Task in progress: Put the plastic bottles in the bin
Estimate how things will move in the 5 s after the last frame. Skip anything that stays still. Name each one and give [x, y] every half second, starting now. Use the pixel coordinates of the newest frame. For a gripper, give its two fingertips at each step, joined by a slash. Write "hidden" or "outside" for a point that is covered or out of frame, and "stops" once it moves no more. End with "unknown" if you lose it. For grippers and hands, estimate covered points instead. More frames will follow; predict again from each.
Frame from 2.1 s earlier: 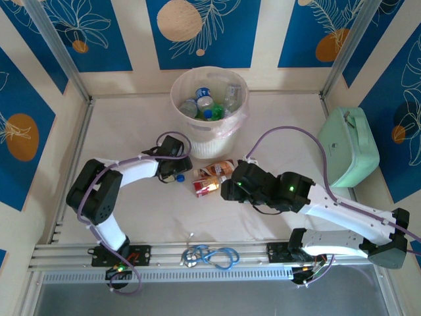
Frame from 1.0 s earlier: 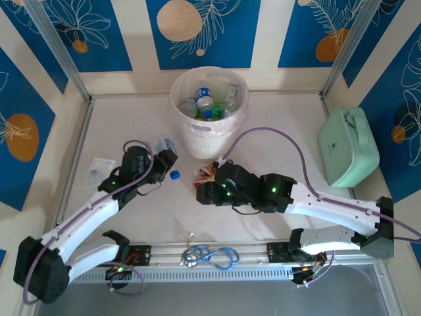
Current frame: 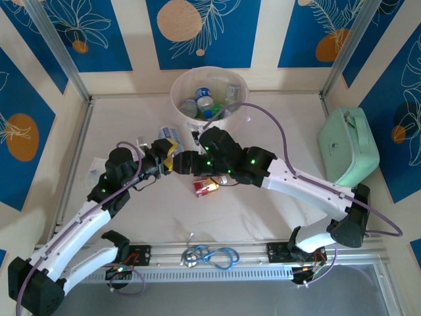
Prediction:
clear bottle with blue cap and label: [172, 146] [172, 146] [173, 146] [175, 141] [184, 121] [197, 91] [196, 101] [200, 104] stops
robot's left gripper: [177, 154]/[176, 143] [177, 155]/[176, 144] [177, 156]/[176, 145] [176, 159]/[176, 143] [147, 154]/[158, 140] [147, 165]/[161, 152] [147, 165]/[163, 152] [149, 167]/[162, 156] [162, 180]/[173, 168] [168, 188]/[179, 177] [176, 187]/[188, 179]
robot's right gripper: [175, 164]/[188, 165] [172, 163]/[182, 163] [171, 165]/[181, 165] [173, 166]/[180, 166] [183, 128]/[190, 127] [198, 103]/[204, 104] [194, 109]/[209, 109] [207, 124]/[223, 122] [235, 179]/[251, 184] [235, 183]/[246, 191] [228, 181]/[240, 190]

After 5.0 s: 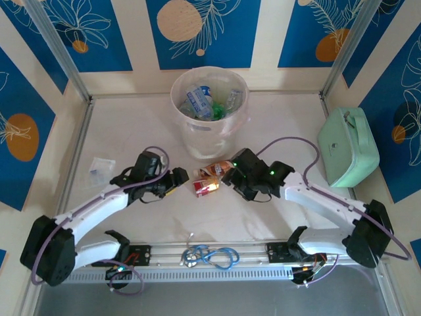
red and gold label bottle: [209, 186] [209, 186] [209, 186] [210, 186] [213, 183] [216, 176] [220, 170] [220, 166] [219, 164] [220, 160] [228, 128]
robot's left gripper: [175, 187]/[188, 179] [186, 184]/[204, 190] [192, 176]/[209, 187] [199, 184]/[214, 196] [202, 188]/[214, 196] [203, 186]/[212, 193] [216, 175]/[222, 176] [222, 172]/[223, 170] [222, 172]/[221, 172] [223, 168]/[220, 167] [194, 156]/[194, 153]
robot's right gripper: [228, 181]/[240, 190] [252, 188]/[264, 200] [252, 191]/[264, 203] [253, 190]/[265, 202] [255, 189]/[266, 202] [257, 188]/[268, 199] [220, 169]/[235, 173] [219, 154]/[235, 157] [216, 151]/[228, 155] [209, 152]/[216, 154] [219, 120]/[229, 124]

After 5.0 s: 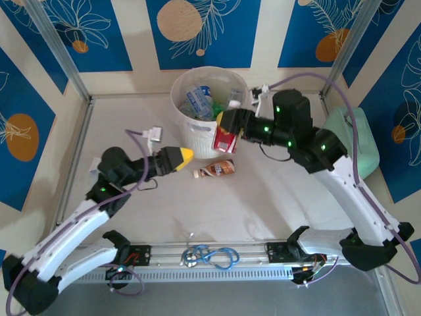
red and gold label bottle: [228, 128] [229, 93] [224, 95] [220, 107] stops
brown coffee bottle: [215, 169] [215, 169] [215, 169] [215, 169] [215, 169] [216, 169] [216, 169] [222, 174] [231, 182] [228, 193] [227, 197]
robot's left gripper: [193, 155]/[193, 152] [156, 161]/[172, 156] [153, 165]/[171, 159] [155, 168]/[171, 161] [172, 174]/[181, 166] [187, 171]/[194, 165] [192, 170]/[198, 164] [199, 176]/[204, 171] [209, 187]/[215, 182] [201, 182]/[209, 178] [182, 184]/[192, 179]
robot's right gripper: [220, 119]/[229, 123] [223, 78]/[236, 82] [220, 86]/[237, 90] [218, 85]/[237, 88] [244, 144]/[259, 146] [251, 185]/[264, 189] [246, 183]/[259, 188] [246, 183]/[259, 188] [253, 179]/[267, 188] [241, 178]/[257, 190] [220, 179]/[241, 181]

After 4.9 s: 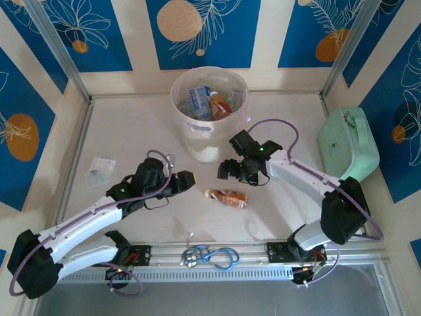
brown coffee bottle: [226, 197] [227, 197] [226, 196] [223, 195] [221, 194] [209, 192] [196, 191] [195, 189] [195, 185] [194, 182] [195, 155]
robot's left gripper: [185, 184]/[195, 179] [174, 182]/[183, 176] [172, 182]/[181, 176] [172, 183]/[181, 176] [175, 181]/[184, 174] [186, 174]/[192, 166] [189, 170]/[192, 163] [190, 168]/[191, 163] [188, 163]/[189, 158] [188, 163]/[188, 157] [174, 149]/[177, 135]
robot's right gripper: [224, 177]/[243, 181] [218, 189]/[238, 188] [220, 201]/[239, 197] [224, 202]/[237, 198] [217, 197]/[229, 194] [198, 194]/[209, 189] [192, 197]/[203, 192] [191, 197]/[203, 192] [190, 196]/[209, 189] [193, 196]/[205, 191] [195, 174]/[207, 169]

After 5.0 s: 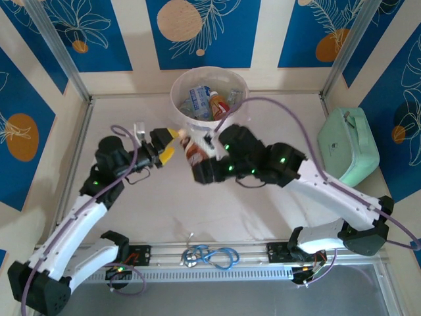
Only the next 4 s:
brown coffee bottle: [195, 155] [213, 92] [219, 72] [216, 81] stops
robot's left gripper: [173, 149]/[177, 135] [155, 156]/[170, 146] [154, 160]/[170, 149] [155, 163]/[169, 152] [150, 161]/[165, 150] [116, 149]/[141, 141] [108, 162]/[134, 159] [110, 157]/[134, 154] [121, 151]/[144, 150]
robot's right gripper: [195, 172]/[208, 168] [216, 87]/[229, 87] [217, 91]/[232, 87] [216, 98]/[232, 94] [220, 98]/[235, 97] [266, 159]/[293, 164] [291, 171]/[312, 187] [287, 165]/[310, 173] [271, 149]/[292, 151]

